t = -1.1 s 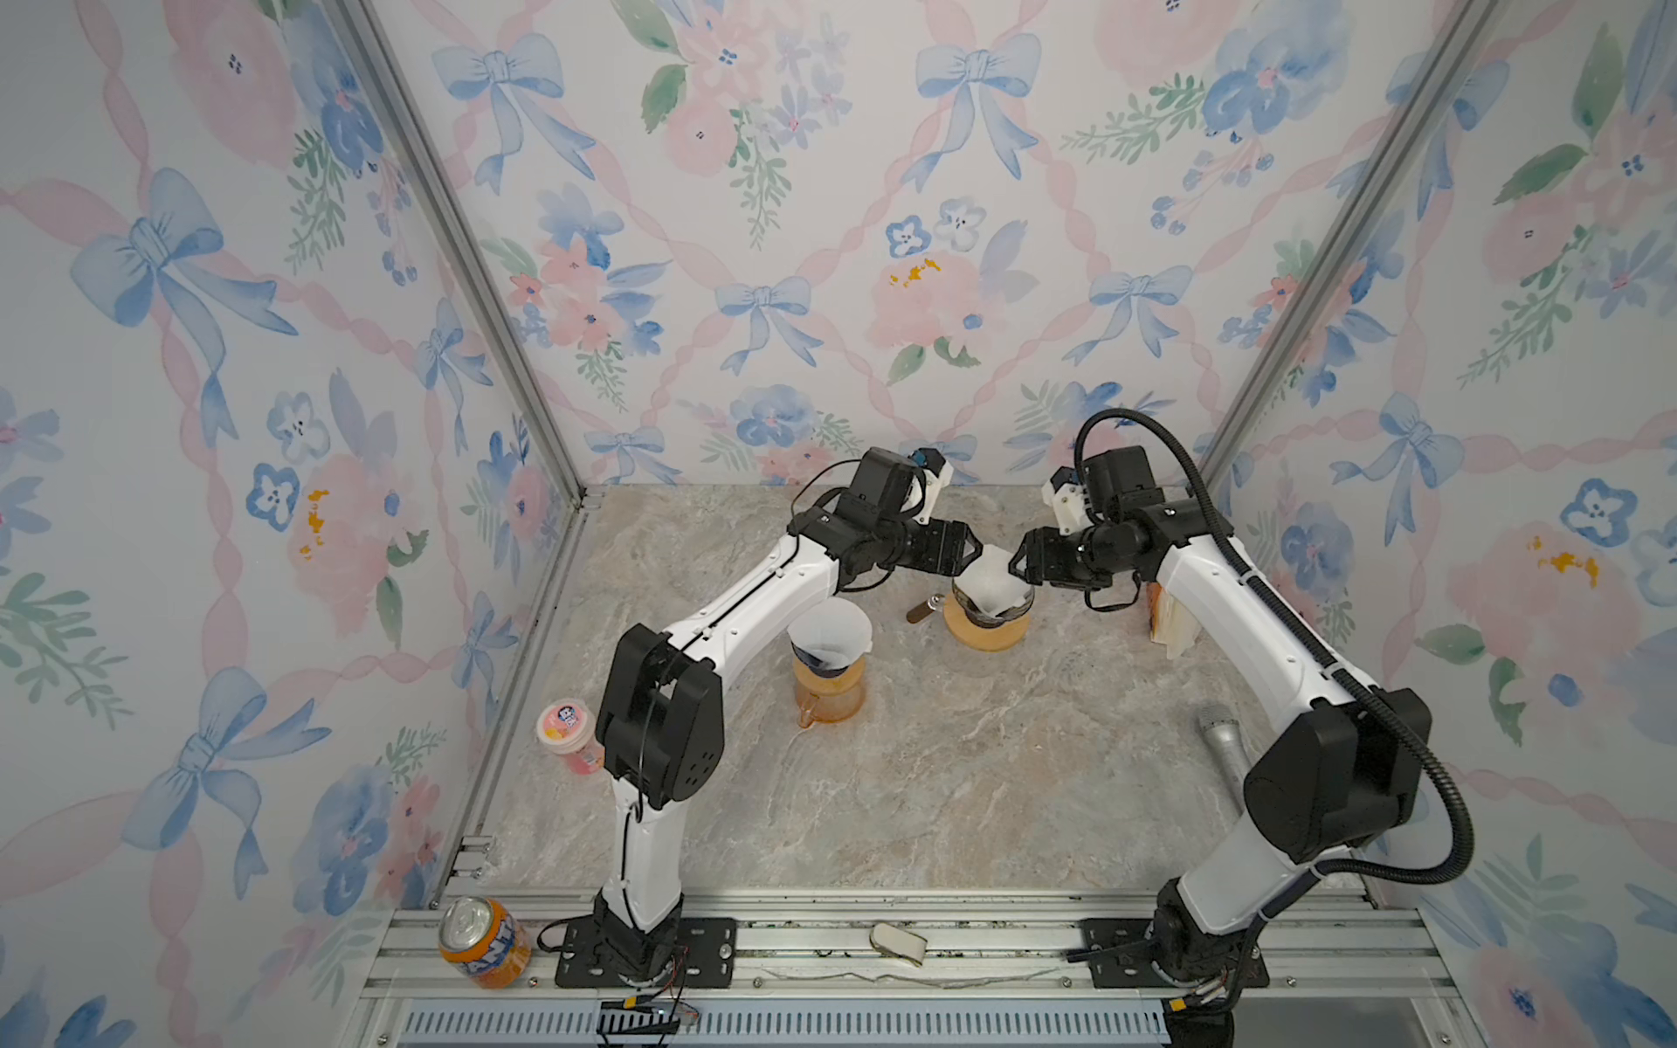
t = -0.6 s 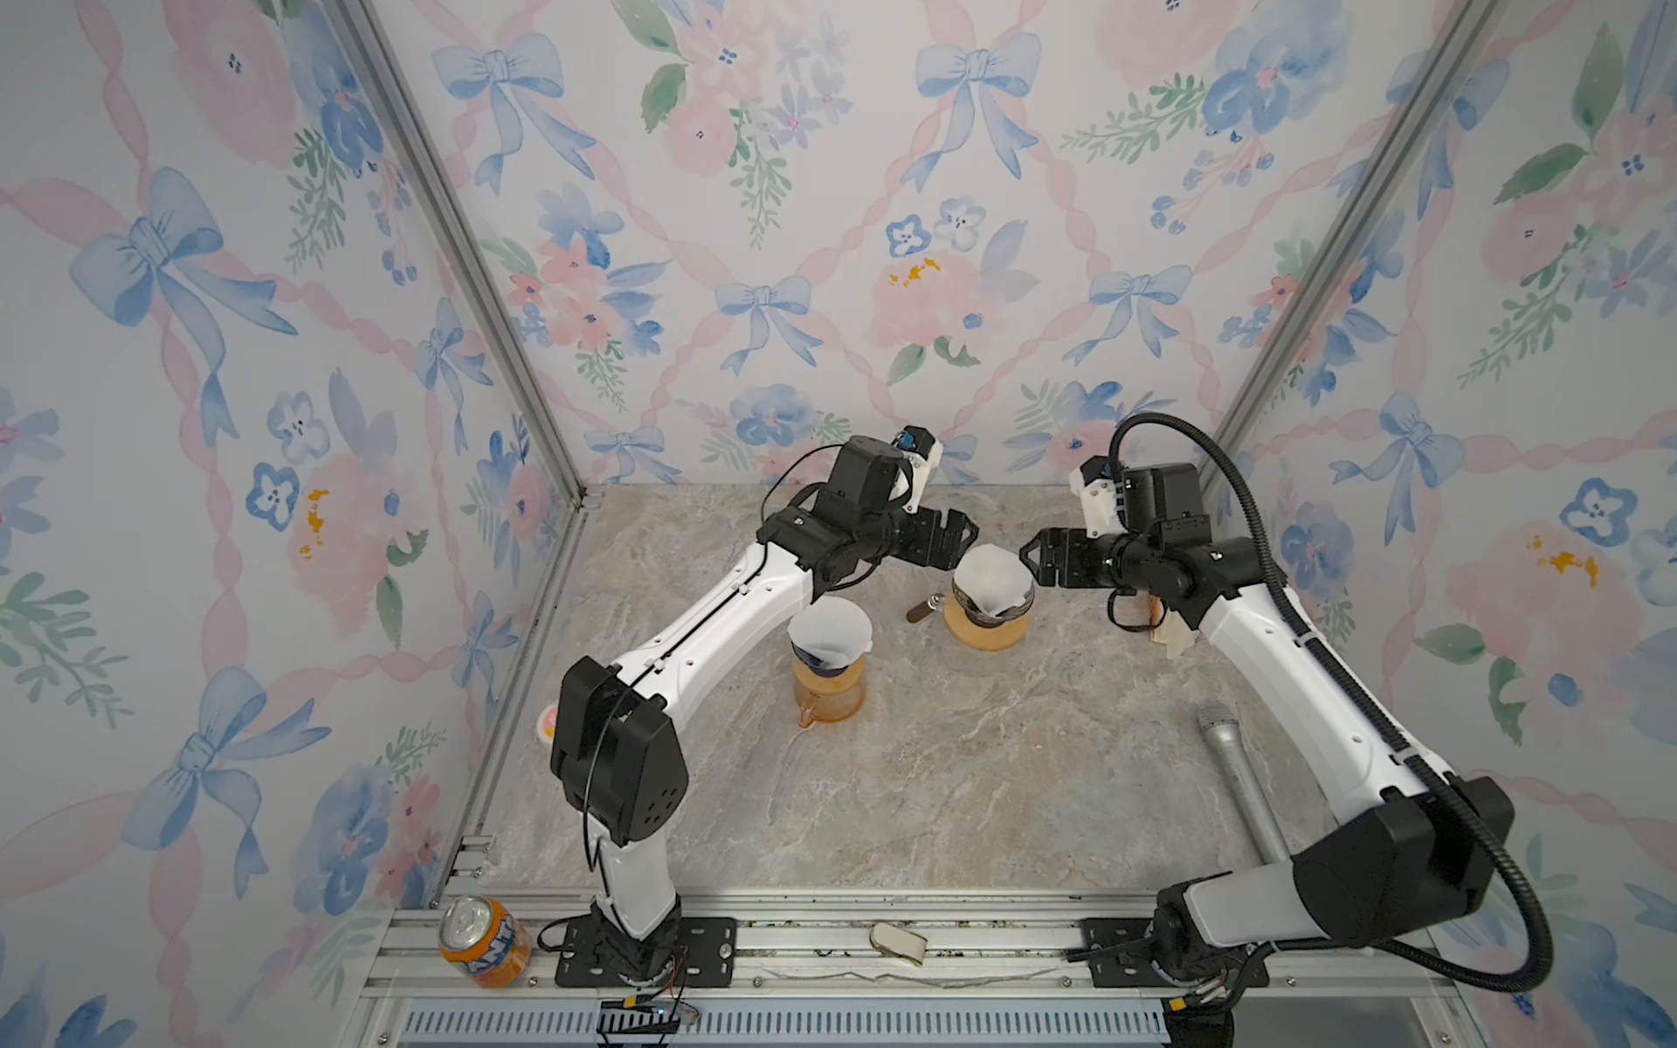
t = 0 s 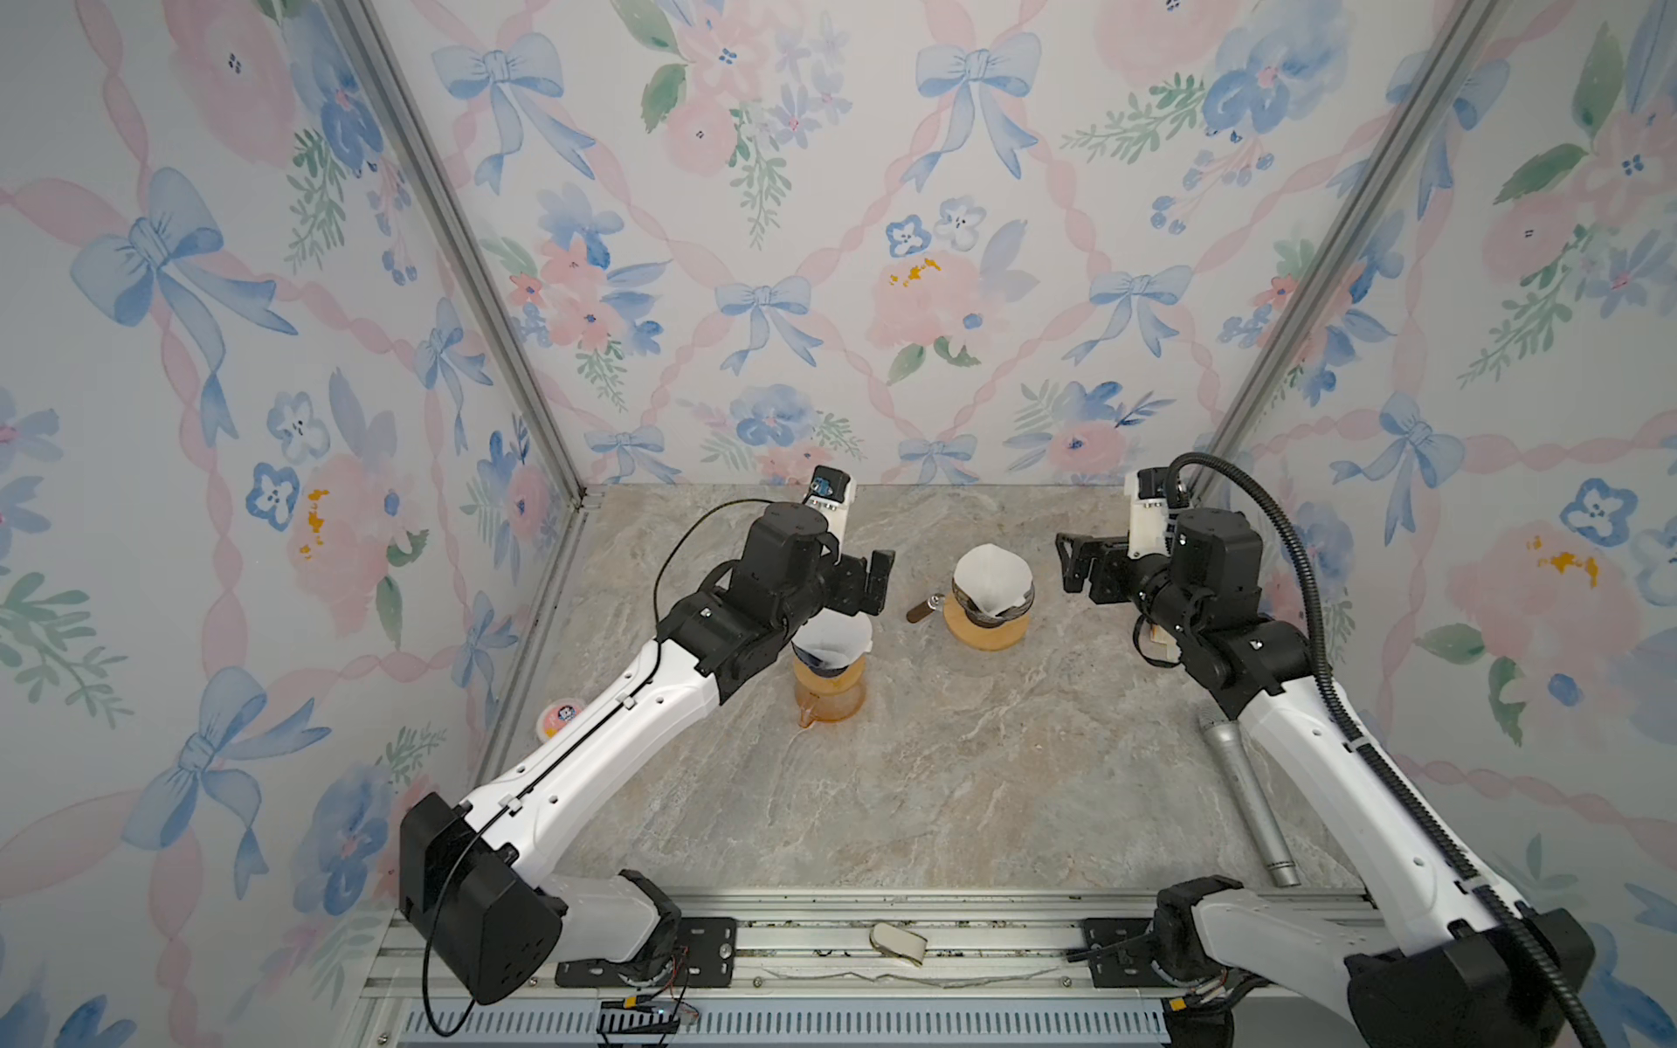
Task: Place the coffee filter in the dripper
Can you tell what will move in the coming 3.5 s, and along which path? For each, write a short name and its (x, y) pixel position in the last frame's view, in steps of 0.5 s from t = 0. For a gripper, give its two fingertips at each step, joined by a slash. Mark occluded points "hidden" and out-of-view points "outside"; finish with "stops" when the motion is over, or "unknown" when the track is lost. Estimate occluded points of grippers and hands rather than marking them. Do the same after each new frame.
robot's left gripper: (819, 536)/(890, 556) (661, 606)/(739, 599) (611, 660)/(685, 640) (618, 667)/(688, 649) (639, 643)/(708, 637) stops
robot's right gripper: (1062, 537)/(1130, 534) (1166, 556)/(1234, 584) (1150, 597)/(1213, 624) (1130, 613)/(1193, 632) (1116, 633)/(1178, 649) (1087, 623)/(1148, 629) stops

